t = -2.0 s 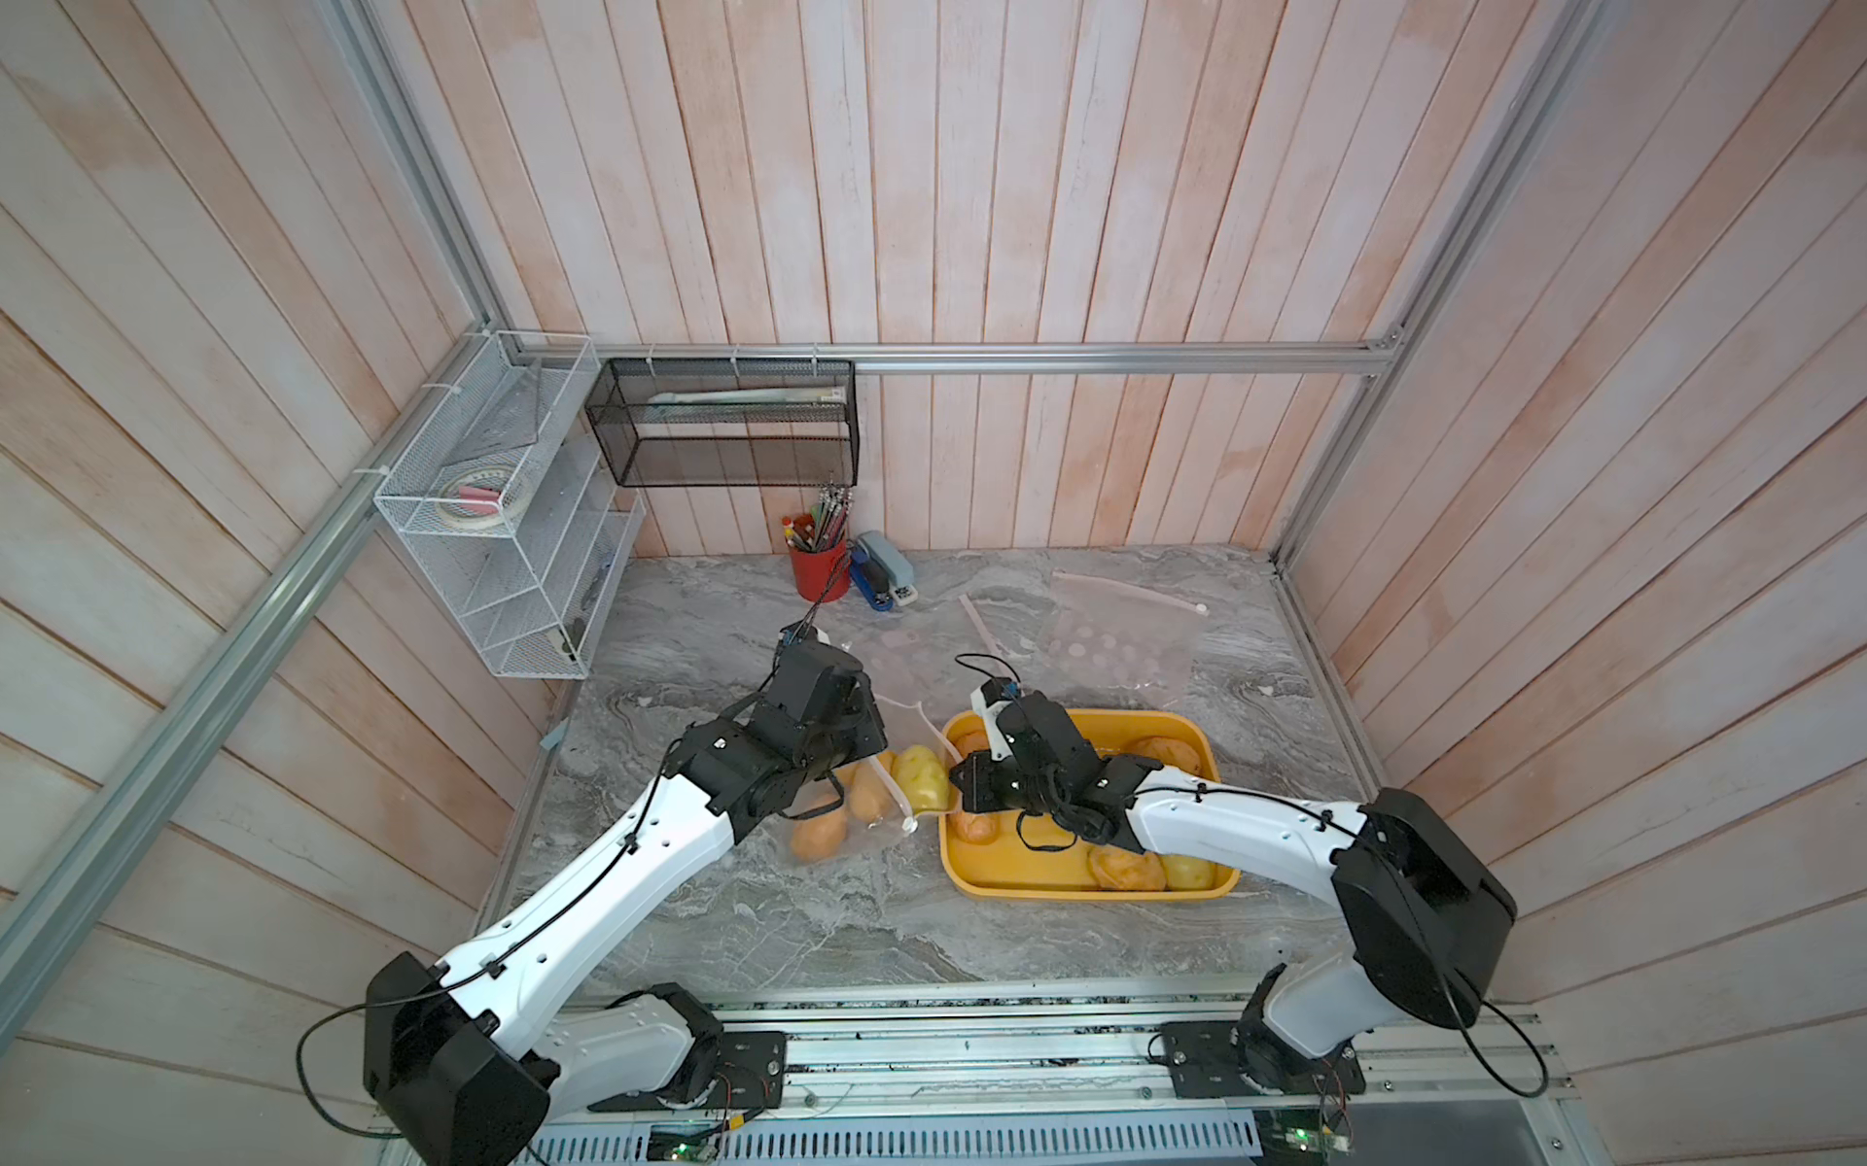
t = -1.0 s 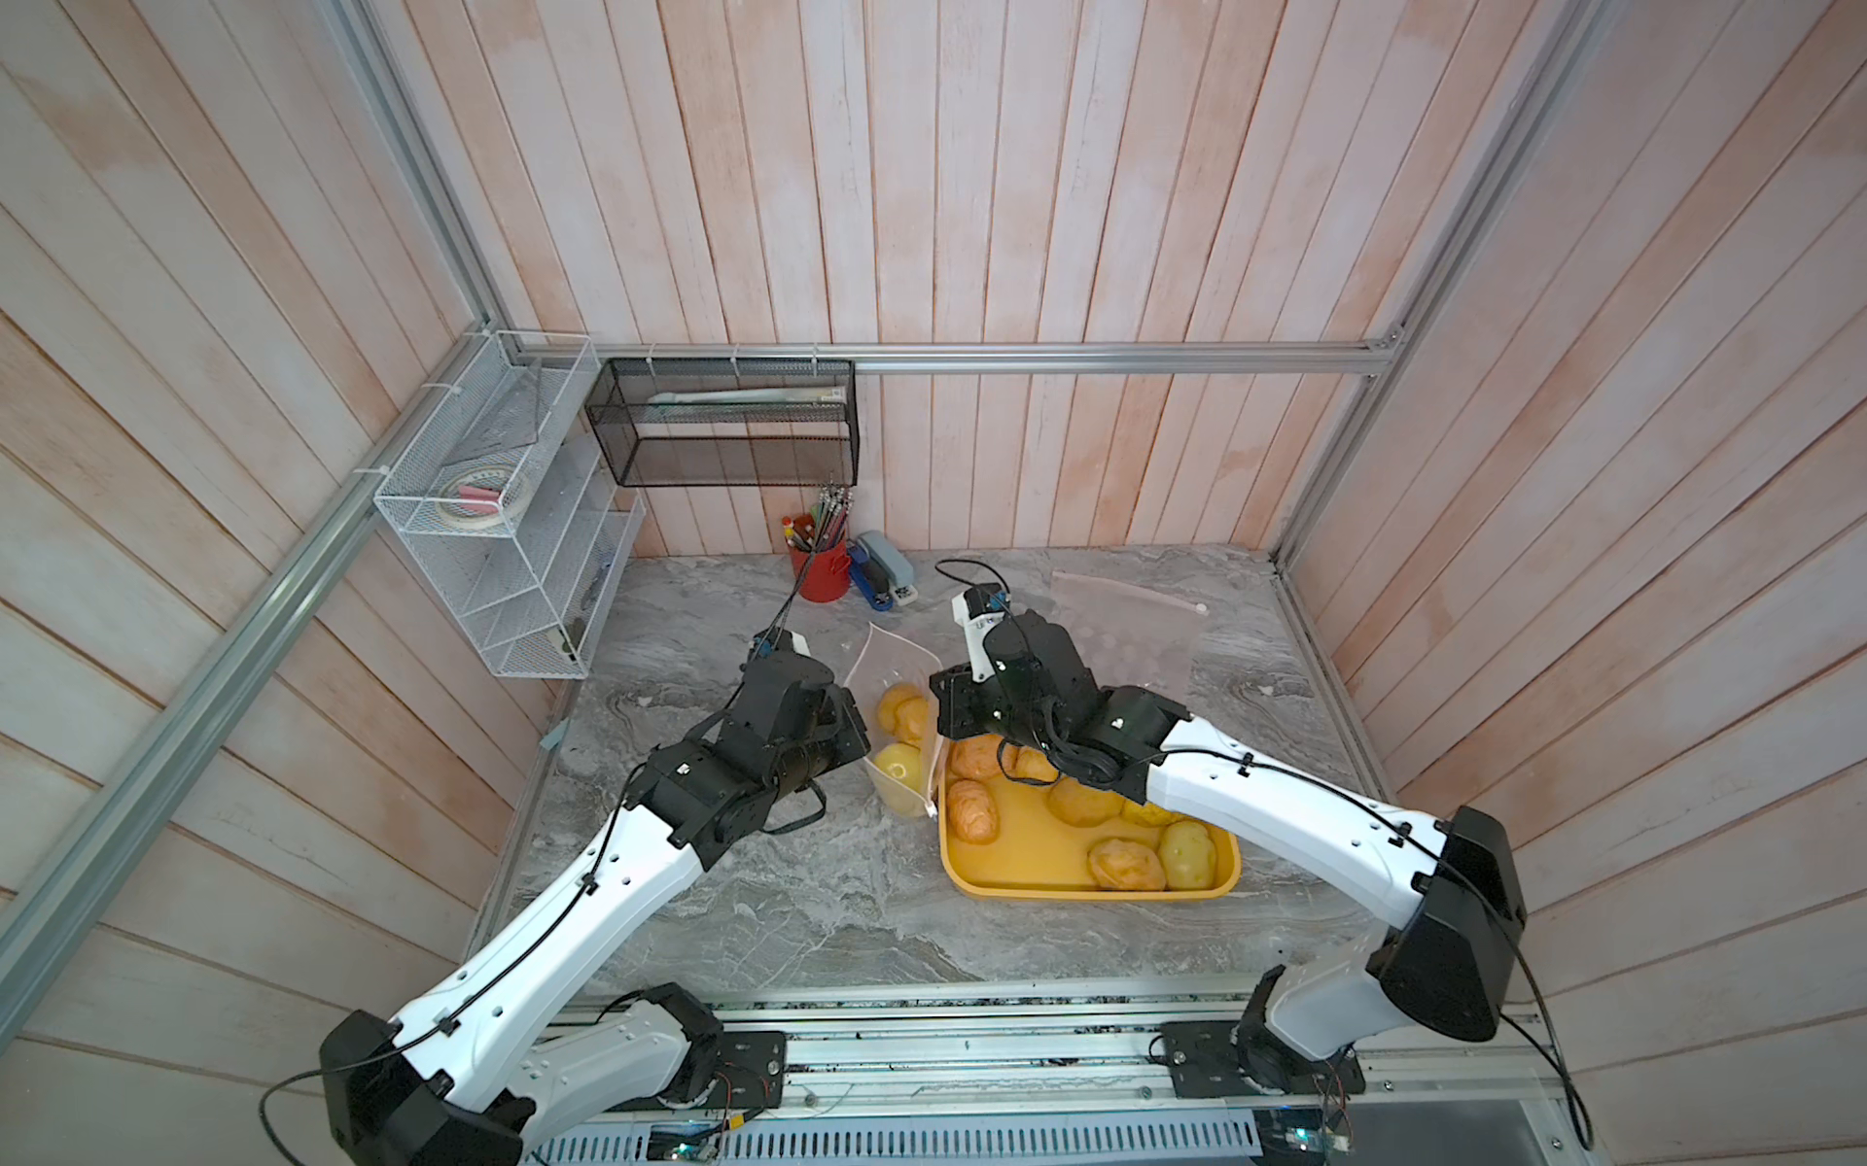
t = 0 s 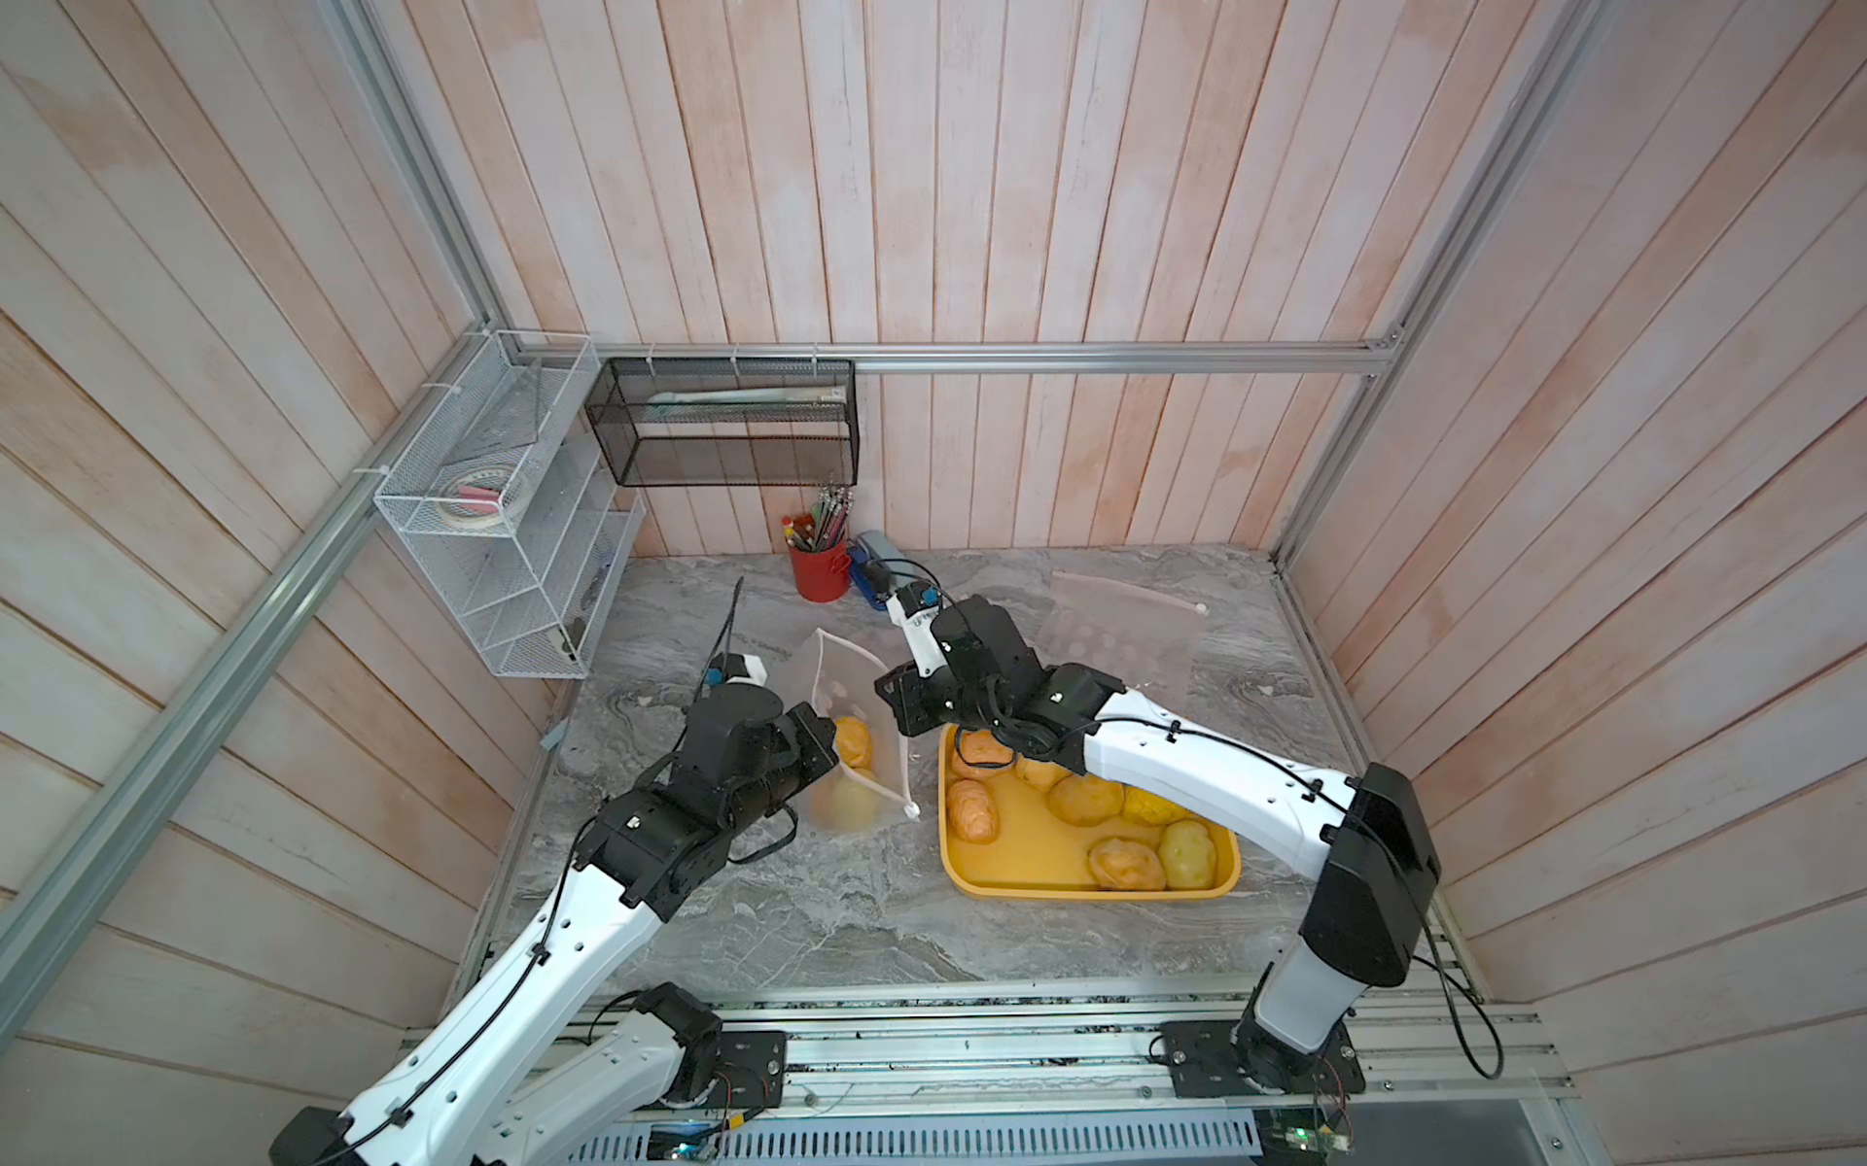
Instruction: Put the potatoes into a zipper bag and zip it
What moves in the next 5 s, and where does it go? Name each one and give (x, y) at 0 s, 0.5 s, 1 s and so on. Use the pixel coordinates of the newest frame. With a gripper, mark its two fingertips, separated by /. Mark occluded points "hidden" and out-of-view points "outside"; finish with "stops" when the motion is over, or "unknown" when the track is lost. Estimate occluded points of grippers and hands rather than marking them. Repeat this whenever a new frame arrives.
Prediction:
reddish potato: (820, 799) (814, 811) (809, 816) (806, 816) (805, 816) (805, 816) (806, 816) (808, 816) (862, 808) (861, 818) (854, 825)
orange potato: (849, 740) (851, 749) (848, 752) (842, 752) (840, 752) (840, 752) (839, 751) (832, 747) (834, 765) (843, 780) hidden
robot's left gripper: (833, 727)/(833, 726) (812, 727)/(813, 726) (787, 737)/(787, 736) (780, 735)/(780, 734) (779, 735)/(779, 734) (779, 735)/(780, 734) (778, 735)/(779, 734) (773, 750)/(792, 727) (817, 743)/(840, 719) (852, 780)/(878, 756) (855, 772)/(881, 748)
robot's right gripper: (874, 688)/(883, 684) (915, 742)/(970, 707) (873, 827)/(906, 784) (871, 823)/(899, 787) (862, 805)/(880, 781) (869, 795)/(879, 782) (868, 788)/(874, 782) (871, 781)/(872, 779) (877, 752)/(878, 751) (878, 757)/(879, 756) (871, 773)/(872, 771)

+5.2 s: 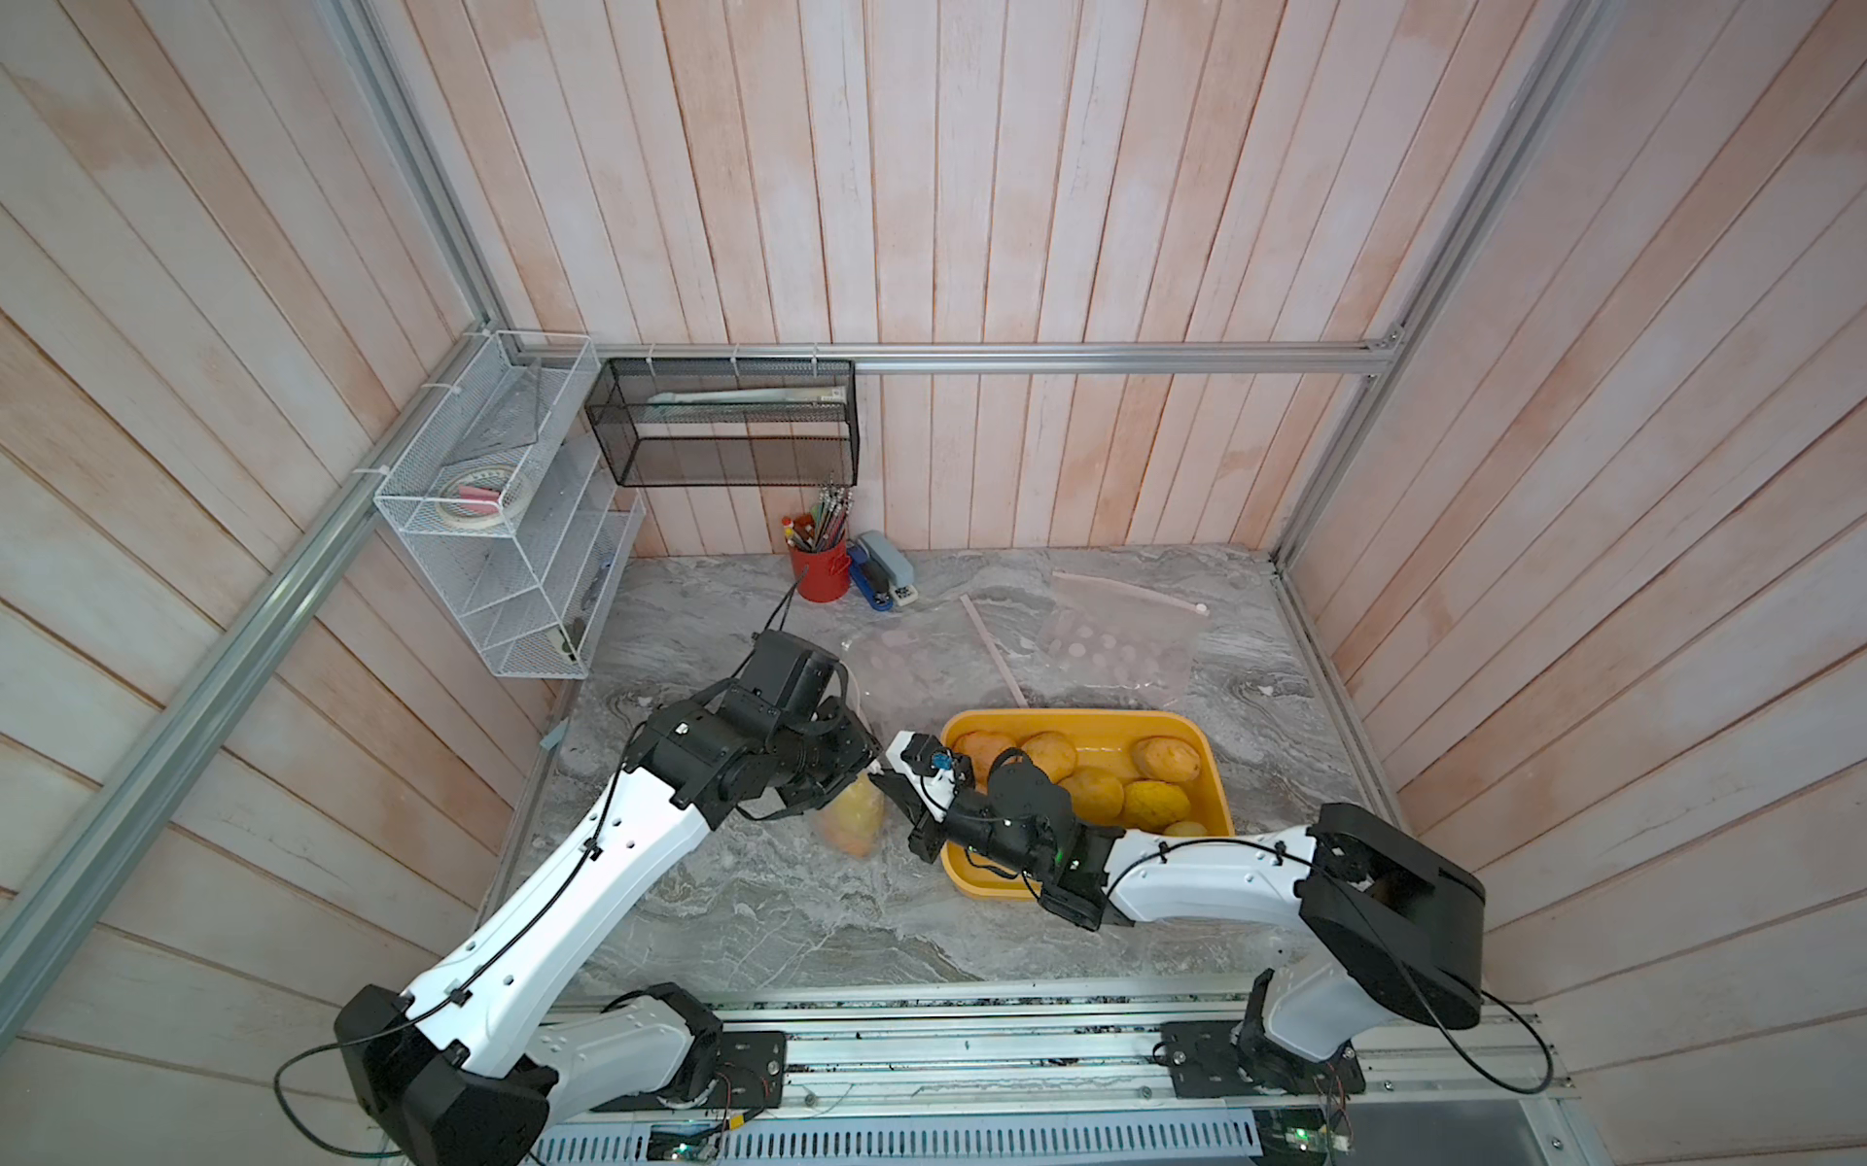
clear zipper bag: (843, 775) (841, 774) (841, 772) (840, 774) (831, 778) (821, 784) (810, 791) (777, 799) (741, 805) (742, 805) (734, 820)
yellow-green potato: (858, 807) (854, 804) (853, 802) (851, 798) (854, 797) (857, 805) (855, 819) (829, 825) (800, 809) (804, 782) (792, 797)
reddish potato: (852, 828) (850, 826) (850, 825) (850, 825) (854, 825) (854, 833) (847, 851) (818, 858) (788, 852) (794, 839) (780, 855)
orange potato: hidden hidden hidden (831, 772) (827, 771) (819, 776) (812, 790) (780, 802) (747, 801) (753, 789) (741, 805)
golden potato: hidden hidden hidden hidden hidden (796, 790) (782, 809) (748, 824) (714, 834) (719, 838) (706, 858)
robot's left gripper: (855, 771)/(881, 747) (863, 762)/(878, 748) (870, 758)/(878, 751) (866, 755)/(870, 751) (827, 730)/(831, 726) (772, 712)/(776, 708) (712, 708)/(716, 703) (677, 730)/(680, 724) (592, 747)/(595, 741) (628, 735)/(631, 730) (624, 733)/(626, 728)
robot's right gripper: (869, 777)/(870, 776) (866, 777)/(866, 776) (866, 769)/(867, 768) (867, 770)/(868, 769) (872, 778)/(873, 776) (886, 787)/(887, 785) (887, 793)/(888, 792) (883, 797)/(884, 796) (828, 773)/(828, 772) (835, 736)/(836, 736) (826, 747)/(826, 747)

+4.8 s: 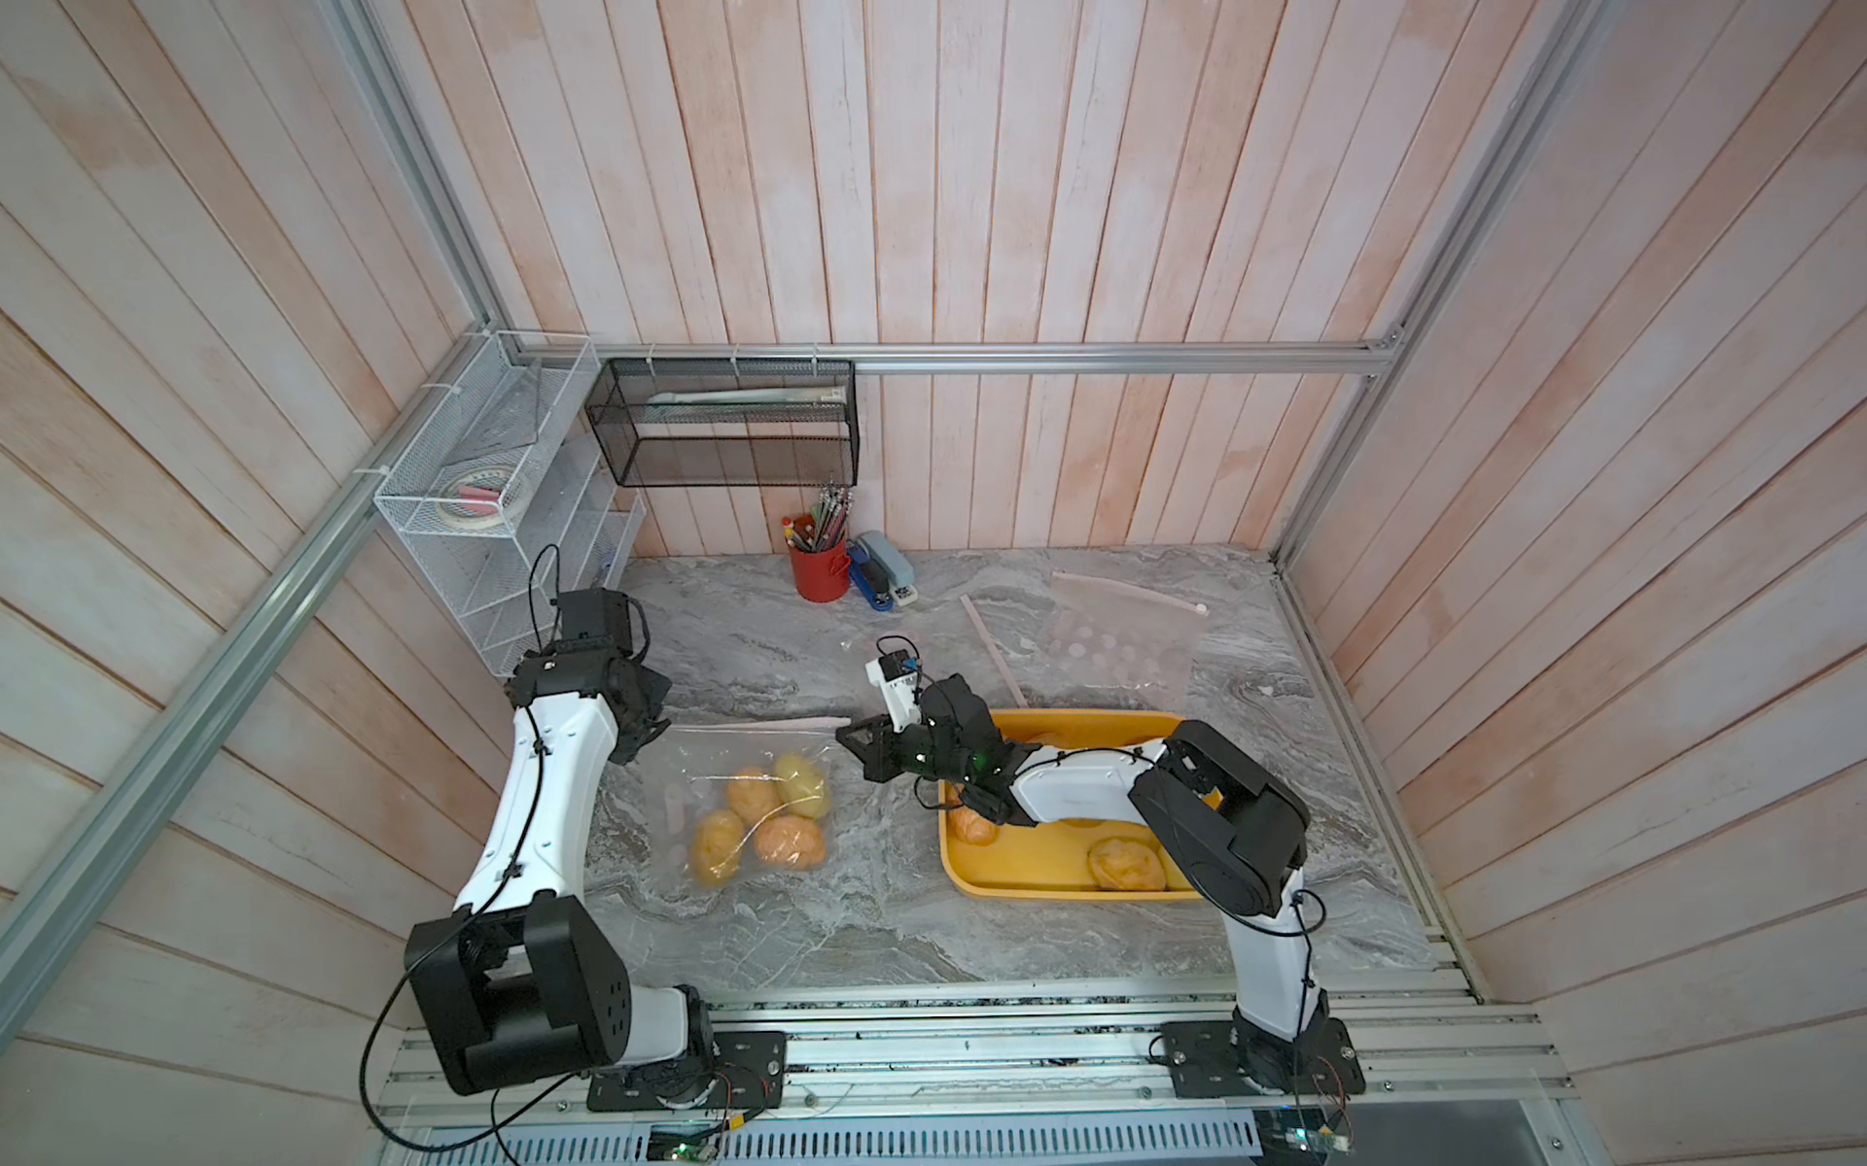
dotted zipper bag: (939, 673) (939, 673) (939, 673) (939, 673) (939, 673) (939, 673) (939, 673) (935, 673) (899, 677) (869, 691) (896, 690)
yellow-green potato: (802, 784) (776, 816) stops
reddish potato: (790, 842) (764, 874) stops
orange potato: (753, 793) (723, 822) (726, 822) (728, 822) (729, 822) hidden hidden hidden hidden (729, 822) (729, 822)
golden potato: (718, 845) (689, 877) (684, 877) (680, 877) (677, 877) hidden hidden hidden hidden (677, 877) (677, 877)
robot's left gripper: (634, 722)/(637, 717) (606, 752)/(609, 747) (592, 760)/(626, 696) (742, 702)/(801, 652) (827, 739)/(877, 704) (867, 752)/(911, 727) (877, 745)/(908, 729) (885, 741)/(891, 738) (880, 723)/(880, 722) (858, 663)/(859, 663) (865, 642)/(865, 642)
robot's right gripper: (836, 735)/(837, 735) (812, 769)/(813, 769) (827, 755)/(855, 743) (957, 713)/(997, 698) (1014, 707)/(1056, 698) (1008, 713)/(1050, 703) (1005, 716)/(1046, 706) (1002, 719)/(1043, 708) (1001, 720)/(1041, 709) (1001, 718)/(1037, 711) (1015, 715)/(1039, 719)

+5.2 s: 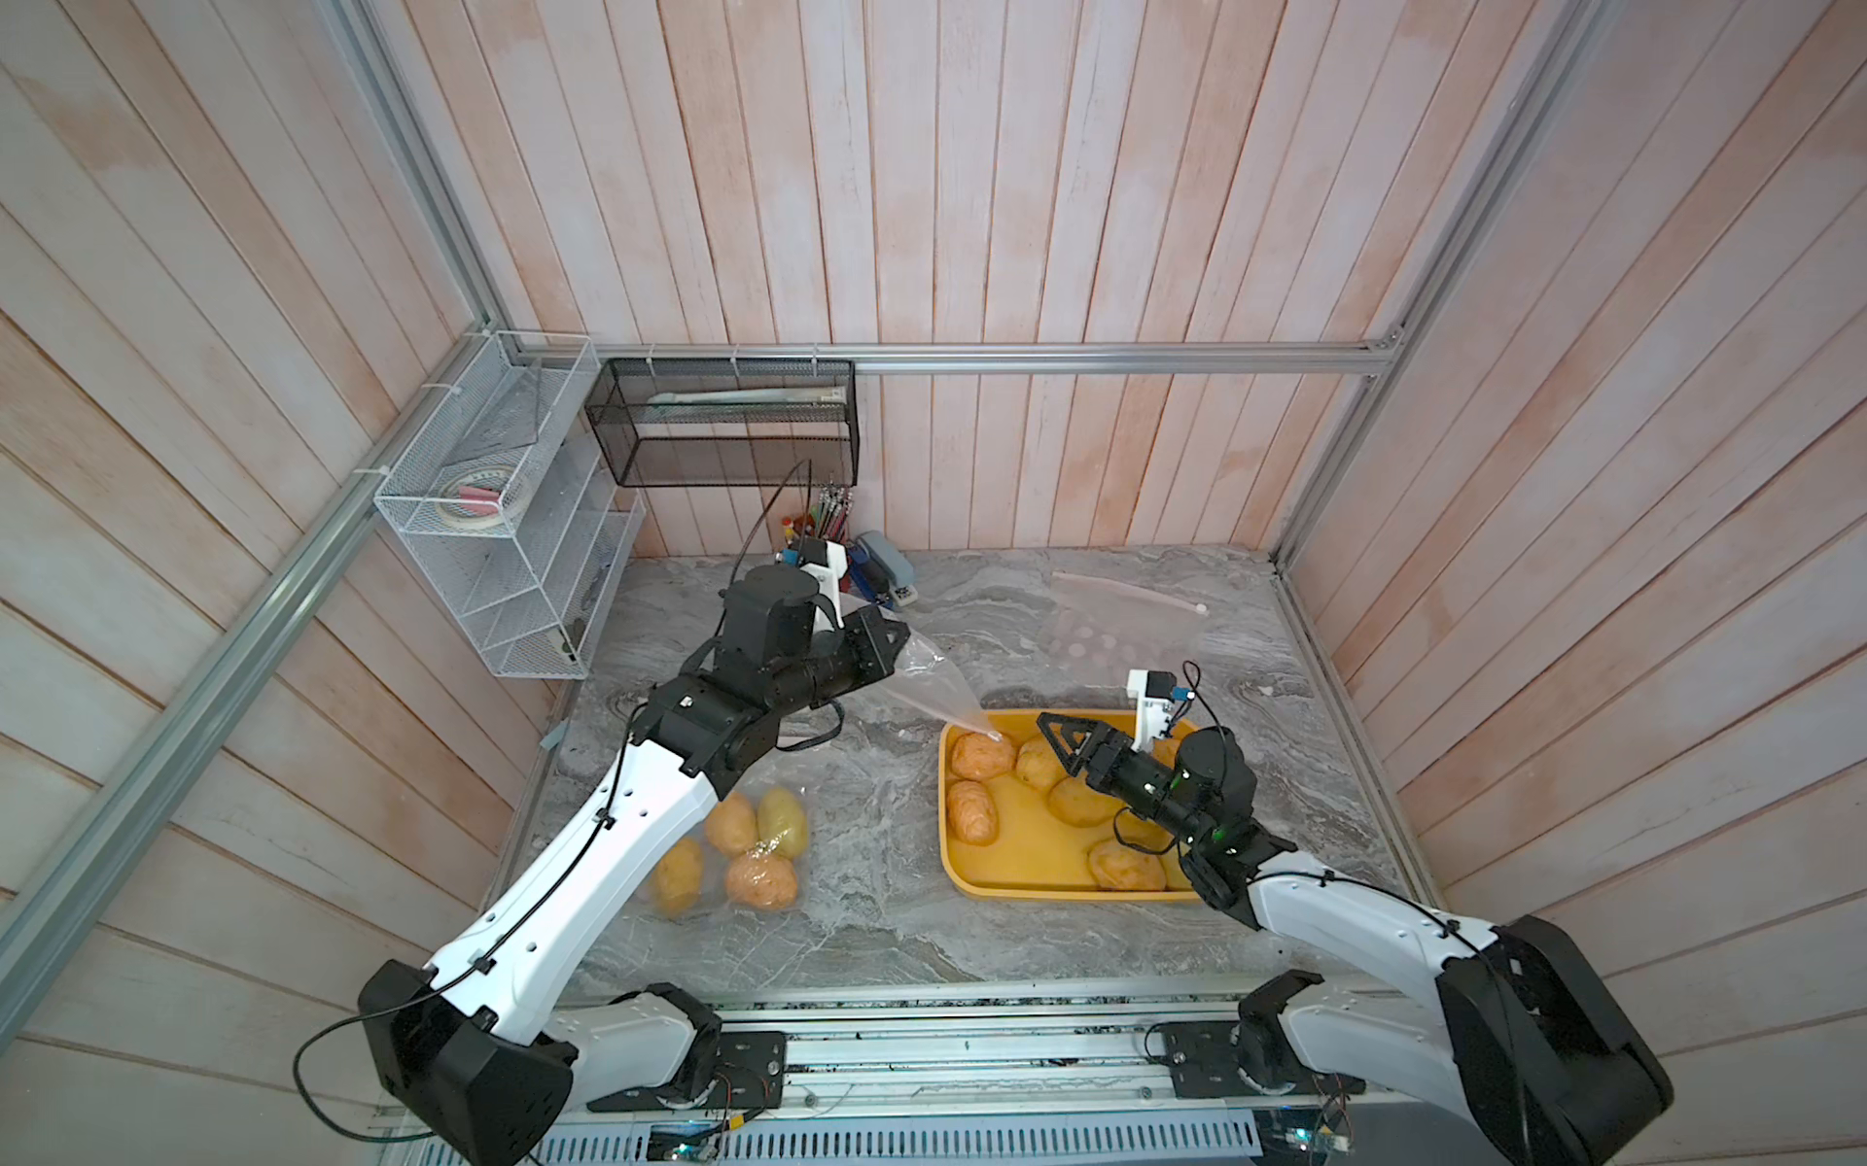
dotted zipper bag: (916, 682) (956, 714) (930, 729) (925, 730) (922, 731) (919, 732) (916, 729) (902, 728) (881, 758) stops
robot's left gripper: (908, 631)/(909, 631) (923, 743)/(924, 743) (869, 777)/(870, 777) (867, 778)/(868, 778) (867, 778)/(868, 778) (869, 782)/(870, 781) (829, 786)/(871, 777) (880, 683)/(922, 669) (878, 685)/(920, 675) (887, 698)/(926, 691) (900, 705)/(919, 702)
robot's right gripper: (1041, 718)/(1061, 727) (1092, 705)/(1112, 718) (1036, 721)/(1059, 728) (994, 713)/(1017, 715) (981, 730)/(991, 730) (976, 734)/(977, 734) (979, 726)/(981, 726) (960, 729)/(961, 728) (940, 751)/(941, 750) (927, 761)/(928, 760) (927, 761)/(928, 760)

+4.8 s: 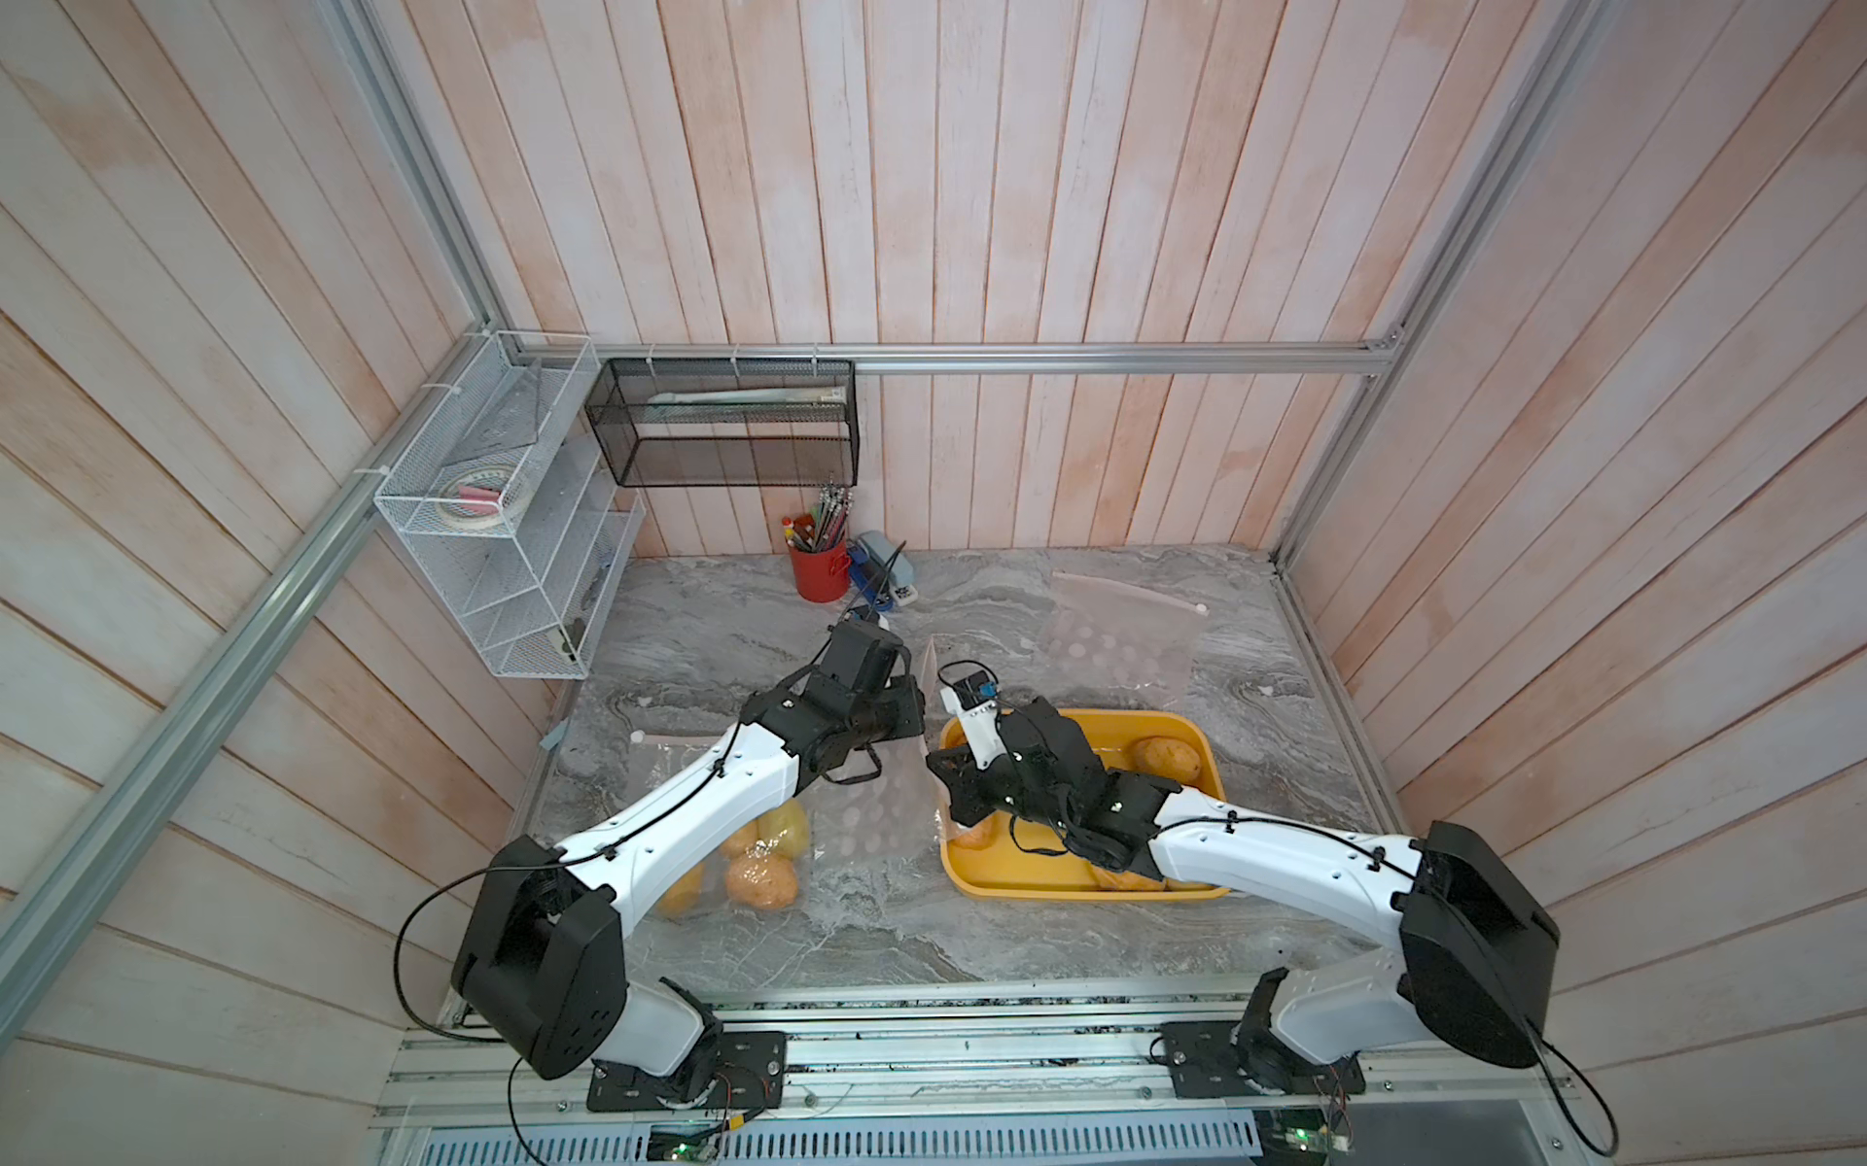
robot's left gripper: (898, 704)/(923, 700) (909, 712)/(927, 708) (923, 720)/(925, 720) (943, 730)/(945, 730) (948, 722)/(949, 722) (947, 724)/(948, 723) (943, 723)/(944, 723) (911, 715)/(912, 715) (889, 693)/(890, 693) (890, 706)/(891, 706) (875, 699)/(876, 699)
robot's right gripper: (927, 761)/(928, 760) (927, 761)/(928, 760) (927, 761)/(929, 759) (965, 734)/(987, 727) (968, 727)/(991, 724) (960, 707)/(987, 703) (953, 710)/(965, 710) (962, 712)/(963, 712) (960, 726)/(961, 726) (970, 730)/(971, 729) (964, 735)/(993, 727)

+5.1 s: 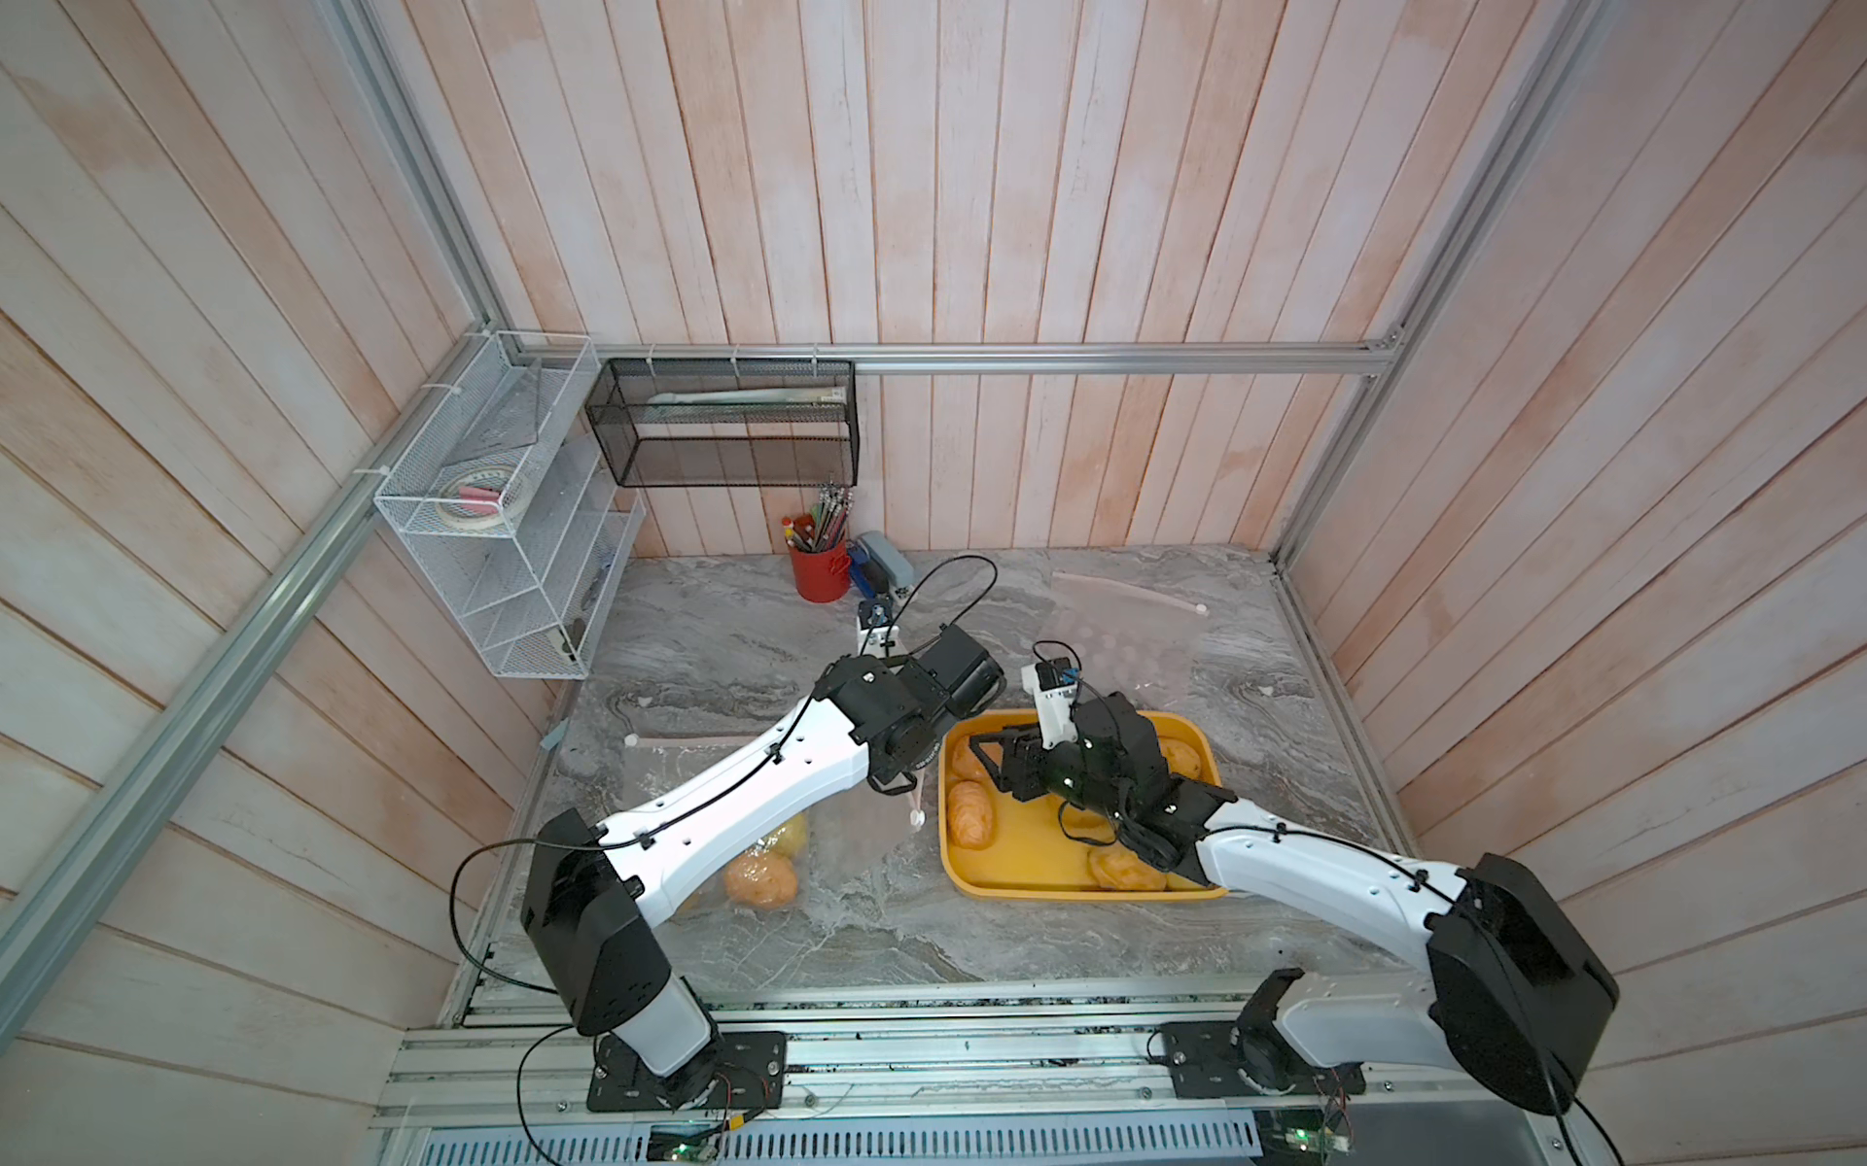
pinkish-orange potato: (971, 810) (971, 809) (978, 797) (994, 772) (998, 750) (975, 726) (964, 719) (961, 722) (957, 727) (940, 740) (869, 780)
robot's left gripper: (876, 700)/(876, 700) (875, 701)/(877, 701) (881, 705)/(883, 705) (905, 720)/(907, 720) (920, 708)/(921, 708) (923, 713)/(924, 713) (919, 714)/(920, 714) (920, 706)/(921, 706) (899, 701)/(900, 701) stops
robot's right gripper: (971, 741)/(1001, 734) (966, 812)/(998, 806) (957, 819)/(993, 811) (972, 792)/(1005, 786) (1011, 749)/(1044, 743) (950, 722)/(981, 712) (929, 729)/(960, 719) (930, 736)/(963, 727) (943, 744)/(978, 733) (938, 746)/(990, 730) (965, 745)/(1019, 729)

